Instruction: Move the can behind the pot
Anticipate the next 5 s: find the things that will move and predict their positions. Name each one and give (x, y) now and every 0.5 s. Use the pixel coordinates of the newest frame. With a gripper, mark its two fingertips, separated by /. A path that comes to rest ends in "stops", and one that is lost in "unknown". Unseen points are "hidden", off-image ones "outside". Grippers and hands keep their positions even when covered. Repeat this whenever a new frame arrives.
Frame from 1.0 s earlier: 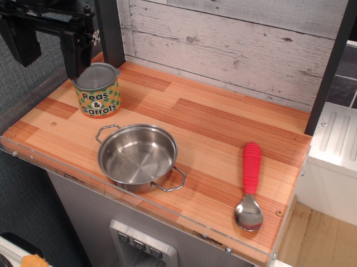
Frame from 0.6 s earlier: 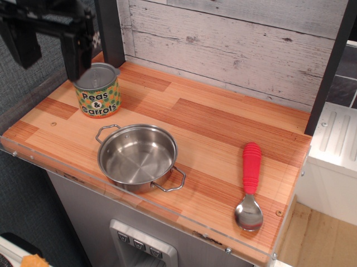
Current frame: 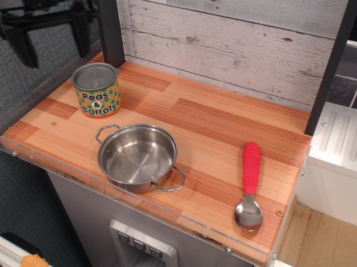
peas and carrots can: (97, 91) (98, 91) (101, 92) (105, 92) (108, 93) (138, 97) (167, 101) (191, 105) (214, 108) (216, 111) (216, 111)
black robot gripper: (35, 67)/(84, 56) (36, 69)/(70, 50) (49, 78)/(80, 57) (63, 86)/(89, 63) (77, 95)/(99, 70) (107, 99)/(127, 73) (136, 103)/(155, 76) (159, 107)/(179, 80) (182, 110)/(204, 83) (137, 72)/(167, 60) (100, 70)/(134, 65)

